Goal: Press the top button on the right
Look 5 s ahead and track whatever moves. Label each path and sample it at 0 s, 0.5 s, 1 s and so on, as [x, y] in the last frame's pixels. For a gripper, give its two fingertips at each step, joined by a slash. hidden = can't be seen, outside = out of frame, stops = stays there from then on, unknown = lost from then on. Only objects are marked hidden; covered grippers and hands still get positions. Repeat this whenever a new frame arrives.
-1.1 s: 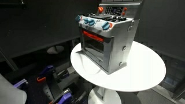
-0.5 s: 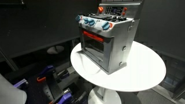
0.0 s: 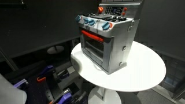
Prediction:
black robot gripper: outside outside outside outside outside outside outside [123, 1]/[131, 1] [124, 4]/[131, 5] [124, 7]/[131, 8] [124, 8]/[131, 10]

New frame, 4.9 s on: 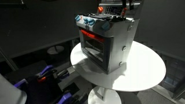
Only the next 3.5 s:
black robot gripper: [124, 8]/[131, 10] [124, 8]/[131, 10] [125, 8]/[132, 11] [125, 6]/[132, 8] [124, 4]/[132, 6] [124, 3]/[132, 4] outside outside

